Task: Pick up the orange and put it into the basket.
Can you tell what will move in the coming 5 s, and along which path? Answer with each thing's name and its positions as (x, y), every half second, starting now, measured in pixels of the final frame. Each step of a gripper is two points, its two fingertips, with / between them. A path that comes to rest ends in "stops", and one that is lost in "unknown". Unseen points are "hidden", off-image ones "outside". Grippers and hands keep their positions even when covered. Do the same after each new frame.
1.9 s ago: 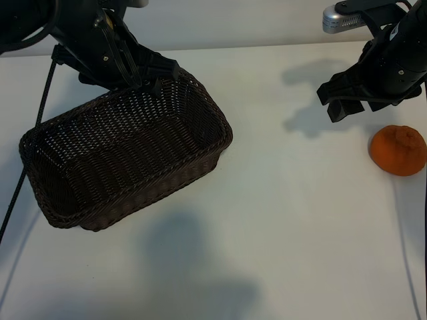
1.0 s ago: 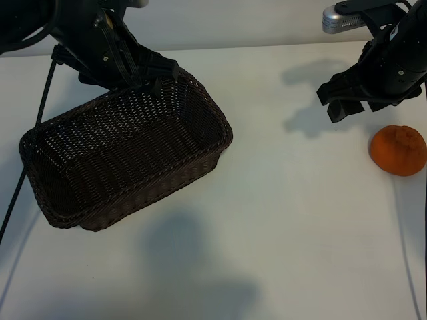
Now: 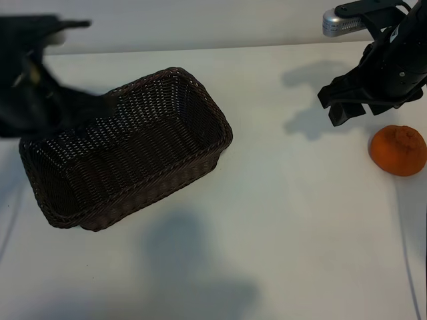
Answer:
dark brown wicker basket: (126, 149) (126, 149) (126, 149) (126, 149) (126, 149) (127, 149) (137, 157) (139, 158) (158, 140) (180, 120) (201, 100)
robot's left gripper: (47, 129)/(88, 128) outside/(35, 157) (27, 182)/(61, 165) (39, 194)/(71, 179) (48, 197)/(79, 182) (49, 202)/(80, 188) (56, 200)/(77, 190) (53, 186)/(74, 177) (46, 161)/(62, 151) (67, 134)/(80, 123) (118, 104)/(131, 94)

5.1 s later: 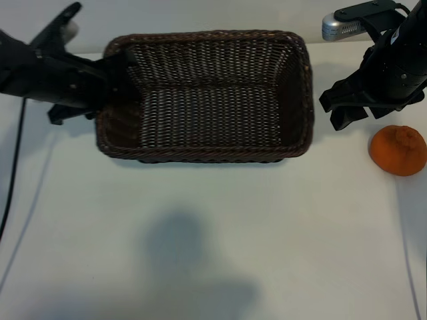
dark brown wicker basket: (205, 97) (215, 110) (223, 120) (224, 124) stops
robot's left gripper: (126, 102)/(139, 93) (149, 122)/(162, 113) (150, 124)/(163, 116) (148, 131)/(172, 115) (125, 116)/(157, 103) (88, 91)/(124, 88) outside outside outside outside outside

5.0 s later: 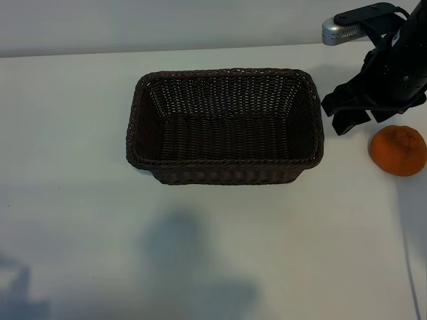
orange: (398, 151) (398, 151) (398, 151) (398, 151) (398, 151) (401, 150) (412, 132) (388, 120) (339, 116) (290, 112) (258, 119)
robot's right gripper: (341, 128)/(373, 118) (339, 120)/(371, 110) (390, 98)/(426, 92) (397, 118)/outside (389, 136)/(422, 133) (393, 146)/(412, 144) (410, 138)/(414, 137) outside (374, 71)/(379, 70) (293, 85)/(297, 84) (254, 110)/(257, 108)

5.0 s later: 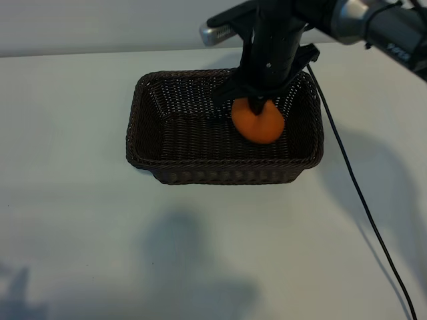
orange: (258, 119) (254, 135) (251, 137) stops
robot's right gripper: (254, 110)/(257, 108) (250, 128)/(254, 126) (232, 132)/(264, 118) (291, 88)/(324, 75) (425, 57)/outside outside outside outside outside outside outside

